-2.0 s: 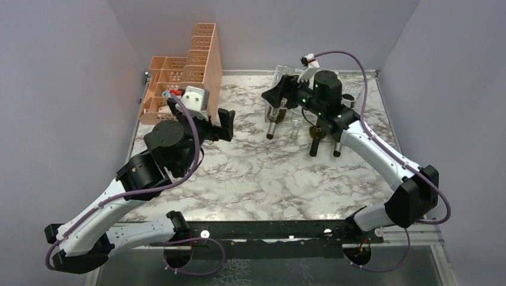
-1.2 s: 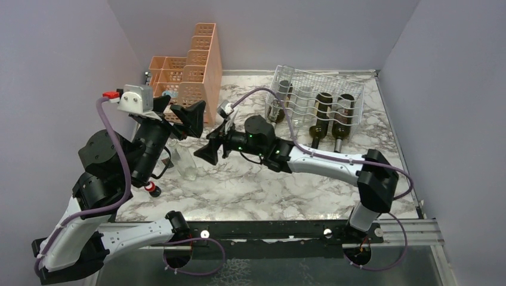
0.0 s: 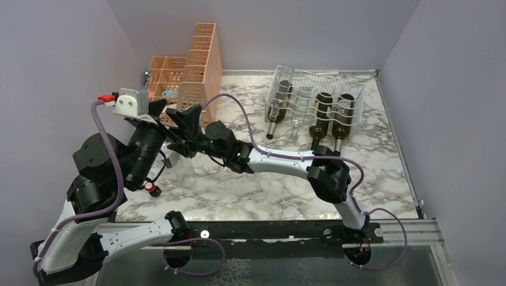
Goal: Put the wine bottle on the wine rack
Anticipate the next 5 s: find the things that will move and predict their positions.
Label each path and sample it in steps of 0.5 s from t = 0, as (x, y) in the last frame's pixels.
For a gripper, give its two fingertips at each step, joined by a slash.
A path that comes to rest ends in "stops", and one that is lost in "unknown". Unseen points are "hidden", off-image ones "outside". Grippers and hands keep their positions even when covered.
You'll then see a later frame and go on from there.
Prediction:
slim clear glass bottle: (183, 161) (215, 155) (251, 148) (275, 150) (282, 147) (285, 144) (283, 143) (275, 142) (280, 151) (282, 153) (284, 142)
robot's left gripper: (169, 99)/(201, 105) (178, 98)/(211, 104) (204, 113)/(233, 121) (240, 132)/(263, 144) (271, 139)/(286, 159) (279, 148)/(285, 159) (276, 141)/(282, 155) (270, 134)/(272, 146) (276, 143)/(275, 153) (277, 144)/(275, 154) (274, 139)/(274, 156)
robot's right gripper: (169, 146)/(171, 142) (199, 139)/(204, 134) (249, 124)/(255, 121) (281, 119)/(288, 118) (290, 119)/(297, 117) (292, 124)/(298, 122) (291, 142)/(309, 136) (303, 144)/(321, 137) (283, 164)/(301, 153) (283, 171)/(295, 163) (284, 164)/(298, 157)

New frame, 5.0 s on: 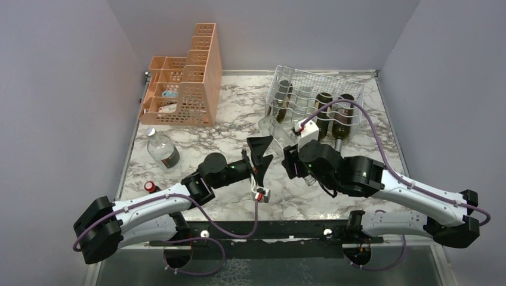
slim clear glass bottle: (283, 145) (296, 103) (306, 94) (312, 95) (309, 95) (307, 95) (305, 96) stops
robot's left gripper: (274, 138)/(274, 156) (257, 120)/(270, 144) (239, 103)/(266, 113) (240, 117)/(266, 126) (238, 117)/(264, 127) (239, 117)/(265, 127) (240, 118)/(265, 128) (232, 115)/(258, 124) (185, 103)/(213, 100) (139, 123)/(162, 110) (146, 131)/(154, 124)
robot's right gripper: (284, 160)/(298, 154) (289, 118)/(305, 116) (304, 105)/(318, 107) (306, 99)/(318, 102) (303, 99)/(315, 101) (302, 99)/(314, 102) (299, 102)/(311, 106) (298, 96)/(314, 102) (311, 100)/(328, 105) (307, 113)/(322, 116) (305, 117)/(320, 121)

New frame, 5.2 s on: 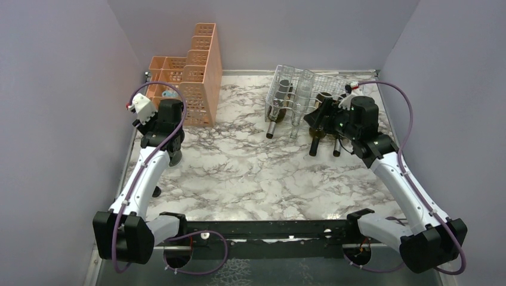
wide clear bottle with dark label: (165, 147) (211, 140) (221, 144) (228, 146) (228, 146) (229, 146) (232, 145) (242, 151) (248, 164) (249, 168) (248, 168)
robot's left gripper: (147, 131)/(154, 125) (198, 122)/(207, 119) (222, 122)/(232, 122) (218, 109)/(240, 111) (171, 98)/(197, 95) (173, 99)/(200, 96) (179, 99)/(206, 96) (213, 125)/(236, 126) (222, 142)/(244, 143) (225, 147)/(245, 148) (227, 147)/(244, 148)
robot's right gripper: (306, 117)/(321, 120) (307, 117)/(322, 120) (302, 123)/(316, 123) (270, 135)/(284, 129) (229, 138)/(244, 127) (217, 130)/(229, 122) (228, 130)/(234, 125) (253, 147)/(259, 143) (268, 181)/(273, 176) (267, 187)/(272, 183) (260, 186)/(267, 180)

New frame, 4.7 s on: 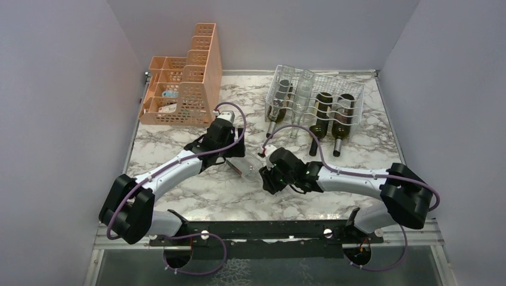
wide clear bottle with dark label: (248, 168) (248, 168) (248, 168) (249, 160) (257, 126) (287, 87) (314, 92) (325, 95) stops
robot's left gripper: (226, 148)/(245, 149) (227, 147)/(244, 148) (227, 147)/(243, 148) (211, 141)/(232, 141) (202, 139)/(224, 137) (199, 137)/(222, 136) (201, 138)/(224, 138) stops
robot's right gripper: (264, 187)/(271, 181) (258, 185)/(265, 179) (259, 184)/(264, 179) (265, 180)/(270, 176) (271, 154)/(278, 149) (295, 111)/(303, 109) (320, 109)/(327, 111) (316, 114)/(323, 117) (317, 113)/(323, 116) (312, 106)/(330, 112) (322, 115)/(342, 121)

